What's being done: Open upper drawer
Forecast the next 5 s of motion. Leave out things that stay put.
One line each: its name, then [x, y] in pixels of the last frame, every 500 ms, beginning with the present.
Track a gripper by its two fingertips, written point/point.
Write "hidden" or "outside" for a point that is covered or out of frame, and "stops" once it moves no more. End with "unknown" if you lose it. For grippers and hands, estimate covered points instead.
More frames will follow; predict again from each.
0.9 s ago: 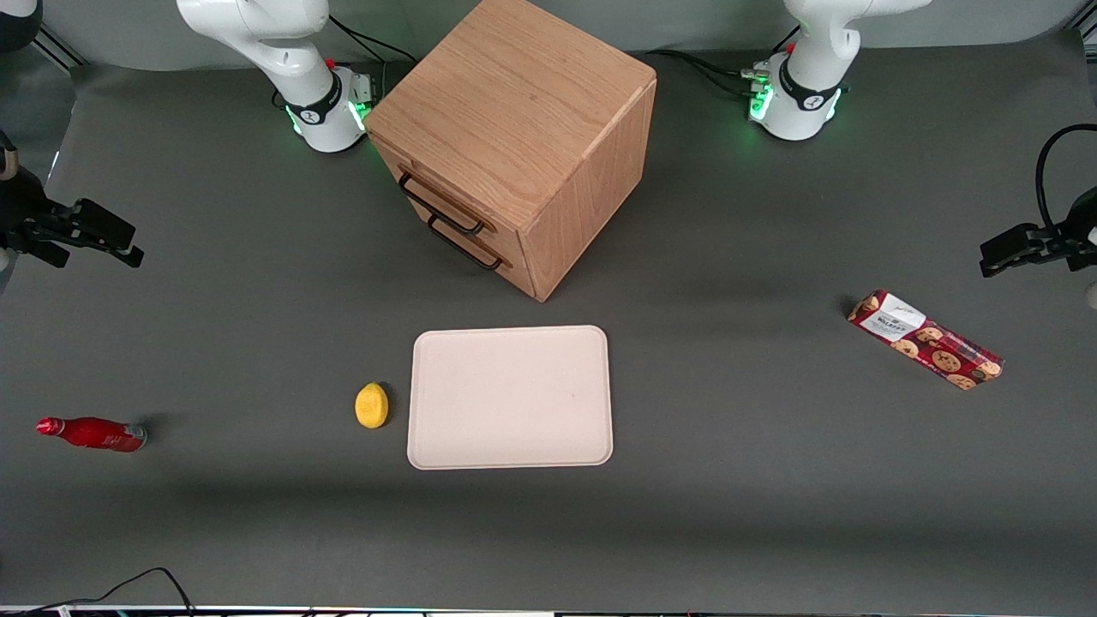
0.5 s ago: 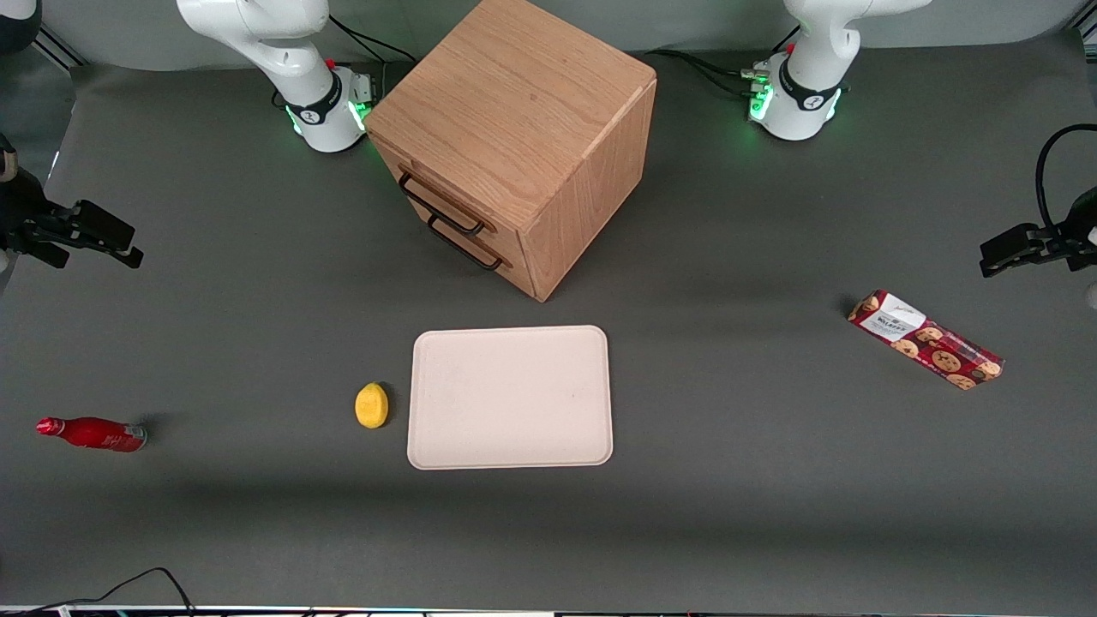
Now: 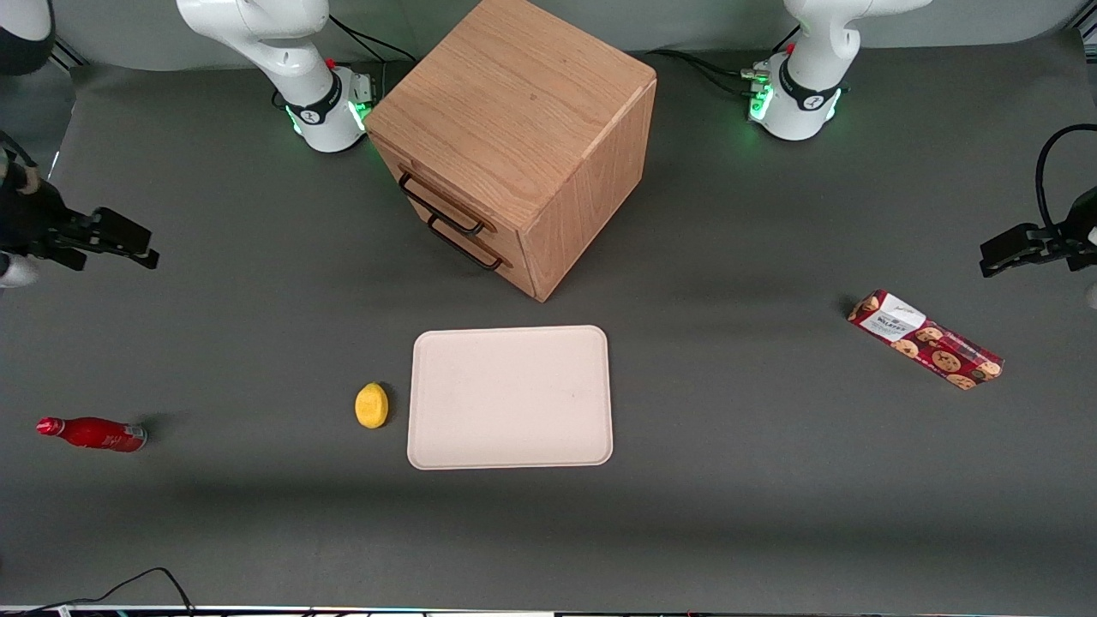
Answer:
upper wooden drawer with black handle: [497, 158] [497, 158] [497, 158] [497, 158] [497, 158] [496, 159] [495, 160] [494, 161] [487, 168] [475, 181] [461, 196]
gripper: [85, 264]/[152, 263] [149, 267]/[214, 243] [278, 264]/[325, 222] [377, 265]/[412, 220] [405, 252]/[435, 207] [419, 248]/[446, 204] [423, 256]/[450, 212] [416, 261]/[443, 218] [409, 268]/[436, 225] [388, 287]/[417, 244] [367, 305]/[398, 264]

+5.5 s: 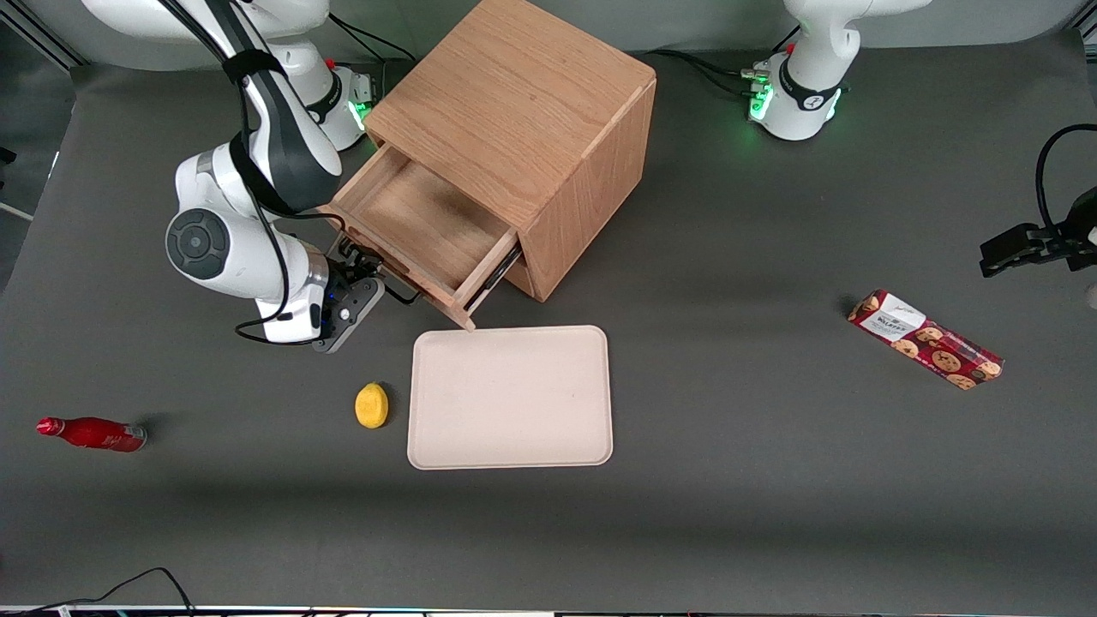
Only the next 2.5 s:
upper wooden drawer with black handle: [447, 211] [435, 225] [424, 237] [417, 245] [410, 251] [408, 254]
gripper: [344, 318]/[378, 278] [322, 332]/[359, 293] [303, 341]/[342, 303] [293, 348]/[333, 311] [279, 357]/[321, 320] [268, 361]/[312, 323]

